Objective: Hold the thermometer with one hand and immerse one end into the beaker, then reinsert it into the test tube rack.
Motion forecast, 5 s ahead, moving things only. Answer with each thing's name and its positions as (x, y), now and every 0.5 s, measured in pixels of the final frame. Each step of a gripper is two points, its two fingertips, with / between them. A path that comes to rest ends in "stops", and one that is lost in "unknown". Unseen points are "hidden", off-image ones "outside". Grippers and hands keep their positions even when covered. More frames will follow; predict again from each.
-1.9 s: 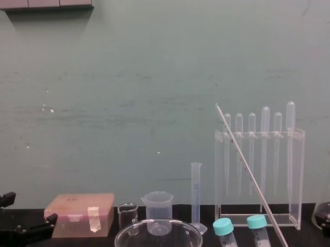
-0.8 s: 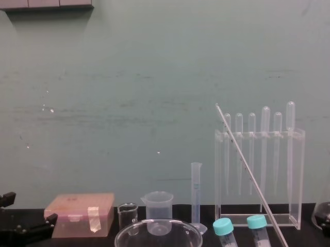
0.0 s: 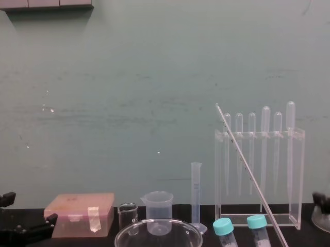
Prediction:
glass thermometer with red bulb: (259, 191) (259, 191) (259, 191) (259, 191) (259, 191) (259, 191) (261, 188) (279, 165) (299, 154) (300, 126) (288, 24)
right gripper: (324, 207)/(315, 197) (280, 137)/(294, 137) (237, 145)/(257, 142) (211, 150)/(233, 145) (215, 149)/(234, 145) (224, 147)/(229, 145) (228, 142)/(231, 142) (255, 105)/(258, 105) (282, 91)/(285, 92) (288, 57)/(290, 58) outside

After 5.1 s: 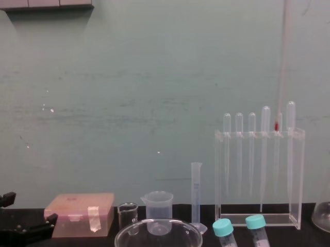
glass thermometer with red bulb: (285, 0) (206, 28) (153, 89) (144, 137) (143, 157) (145, 167) (149, 169) stops
right gripper: outside outside outside (124, 84)/(127, 85) (124, 100)/(127, 101) (126, 113)/(129, 114) (130, 115)/(134, 116) (130, 112)/(134, 112) stops

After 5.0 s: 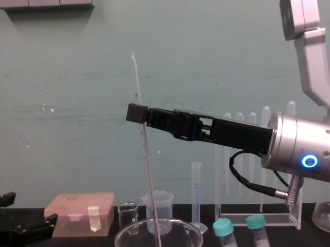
glass thermometer with red bulb: (148, 167) (147, 168) (147, 167) (146, 167) (146, 165) (146, 156) (147, 147) (180, 25) (252, 31) (285, 93) (294, 131)
right gripper: (129, 113)/(133, 113) (128, 114)/(131, 114) (128, 114)/(131, 114) (127, 113)/(130, 114) (126, 111)/(130, 111) (127, 99)/(130, 99) (127, 86)/(130, 87) outside outside (278, 49)/(280, 51) (278, 61)/(280, 62)

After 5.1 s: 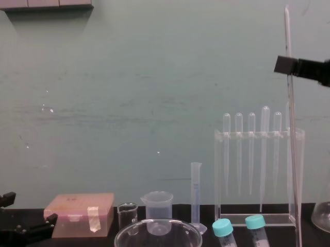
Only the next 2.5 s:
glass thermometer with red bulb: (293, 134) (290, 155) (286, 174) (286, 177) (276, 182) (263, 189)
right gripper: (278, 64)/(280, 66) (274, 95)/(276, 96) (268, 123)/(270, 123) (267, 125)/(270, 125) (263, 124)/(271, 124) (257, 121)/(272, 122)

